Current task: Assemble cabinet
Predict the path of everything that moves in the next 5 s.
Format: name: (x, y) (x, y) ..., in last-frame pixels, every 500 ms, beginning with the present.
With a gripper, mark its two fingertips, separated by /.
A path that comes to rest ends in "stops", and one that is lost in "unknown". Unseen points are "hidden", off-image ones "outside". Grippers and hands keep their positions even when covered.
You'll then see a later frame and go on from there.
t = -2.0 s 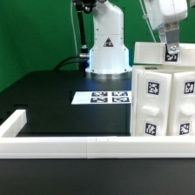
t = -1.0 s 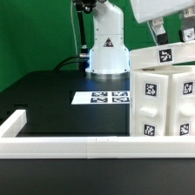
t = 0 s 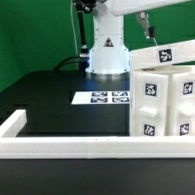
white cabinet top with tags: (166, 55) (166, 55) (166, 55) (166, 55) (166, 55) (166, 55) (166, 55) (168, 56) (171, 56) (170, 57) (169, 57)
gripper: (155, 36)/(193, 29) (158, 36)/(190, 30) (169, 34)/(184, 31) (173, 36)/(178, 33) (173, 44)/(177, 40) (167, 49)/(173, 44) (164, 49)/(172, 46) (157, 49)/(181, 47) (153, 49)/(185, 48) (153, 49)/(184, 49) (156, 49)/(182, 49)

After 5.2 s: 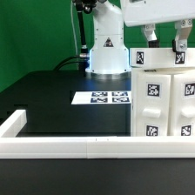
gripper: (157, 50)/(177, 50) (164, 52)/(168, 50) (165, 52)/(170, 50) (160, 45)/(180, 41) (157, 41)/(192, 36) (155, 39)/outside (161, 40)/(191, 35) (166, 42)/(177, 38) (172, 43)/(167, 39) (169, 53)/(166, 47) (166, 57)/(166, 51)

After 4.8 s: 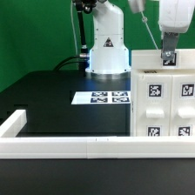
gripper: (167, 58)/(165, 51) (163, 57)/(169, 52) (155, 58)/(181, 52) (152, 57)/(185, 53) (154, 57)/(188, 54) (159, 56)/(187, 55) (164, 56)/(185, 56) (173, 57)/(175, 57) (175, 58)/(174, 57) (172, 45)/(182, 41) (166, 42)/(193, 36)

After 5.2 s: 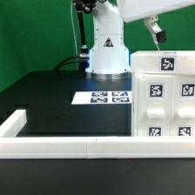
gripper: (165, 42)/outside (162, 43)/outside (160, 41)/outside (162, 43)/(185, 39) (163, 45)/(179, 41) (163, 53)/(178, 48) (164, 56)/(179, 51) (170, 53)/(171, 52) (170, 52)/(170, 52) (164, 45)/(172, 43) (166, 47)/(181, 42)

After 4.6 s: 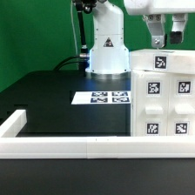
gripper: (162, 46)/(173, 43) (169, 47)/(183, 44) (169, 51)/(185, 47) (163, 58)/(179, 52) (159, 64)/(175, 58) (155, 63)/(180, 59) (151, 63)/(185, 59) (150, 63)/(183, 61) (155, 63)/(180, 62) (161, 63)/(174, 64) (167, 62)/(171, 64)

